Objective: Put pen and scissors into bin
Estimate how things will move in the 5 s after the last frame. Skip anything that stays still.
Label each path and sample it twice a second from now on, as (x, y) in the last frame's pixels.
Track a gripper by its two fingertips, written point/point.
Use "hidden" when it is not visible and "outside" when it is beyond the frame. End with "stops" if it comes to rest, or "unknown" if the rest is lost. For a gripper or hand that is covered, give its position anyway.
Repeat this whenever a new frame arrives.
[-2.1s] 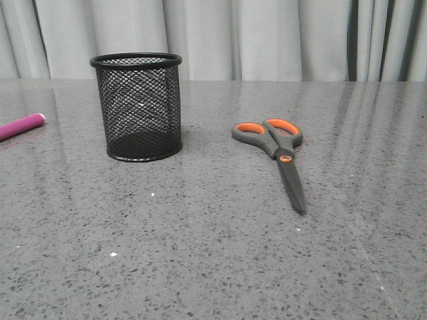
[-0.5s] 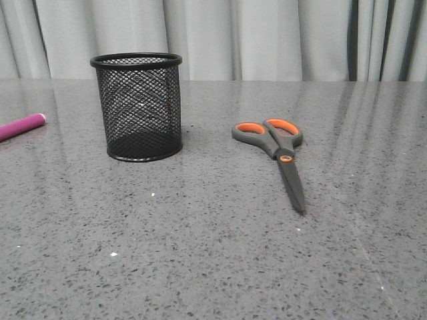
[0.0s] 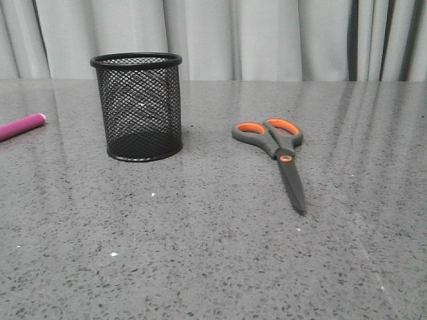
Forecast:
pink pen: (7, 131) (7, 131) (7, 131) (7, 131) (7, 131) (7, 131) (7, 131) (6, 110) (3, 32) hidden (153, 6)
robot's left gripper: outside outside outside outside outside outside/(5, 129) outside/(21, 154) (7, 157)/(20, 158) (2, 63)/(9, 63) outside (175, 21)/(182, 20)

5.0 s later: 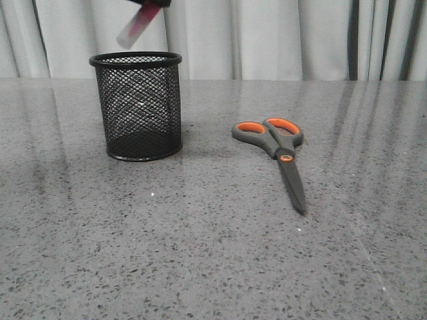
pink pen: (153, 6) (161, 39) (155, 57) (149, 76) (143, 91) stops
robot's left gripper: (175, 22)/(182, 20) (180, 55)/(186, 55) (182, 66)/(188, 67) (165, 60)/(190, 60) outside outside outside outside stops
robot's right gripper: outside outside outside outside outside outside outside outside (314, 87)/(360, 85) (268, 147)/(311, 144) (263, 149)/(302, 143)

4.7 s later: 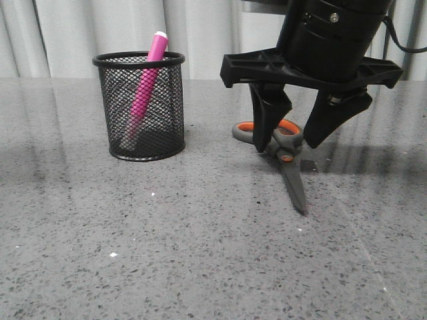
gray and orange scissors: (279, 151) (278, 151) (284, 145) (228, 85) (172, 24) (146, 2) (144, 15) (145, 25) (144, 38) (141, 43) (127, 50)
robot's right gripper: (265, 144)/(306, 140) (263, 149)/(299, 143) (275, 143)/(293, 140) outside outside outside outside (130, 2)/(147, 5) (129, 24)/(145, 25) (128, 26)/(145, 26) (125, 26)/(148, 27)

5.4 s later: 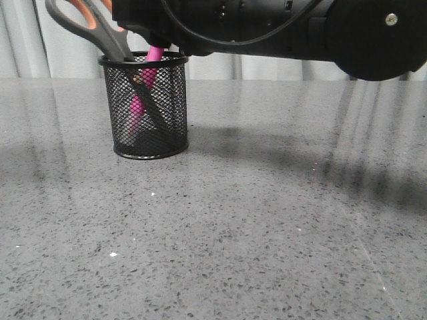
robot's right gripper: (121, 14)/(145, 15) outside outside outside stops

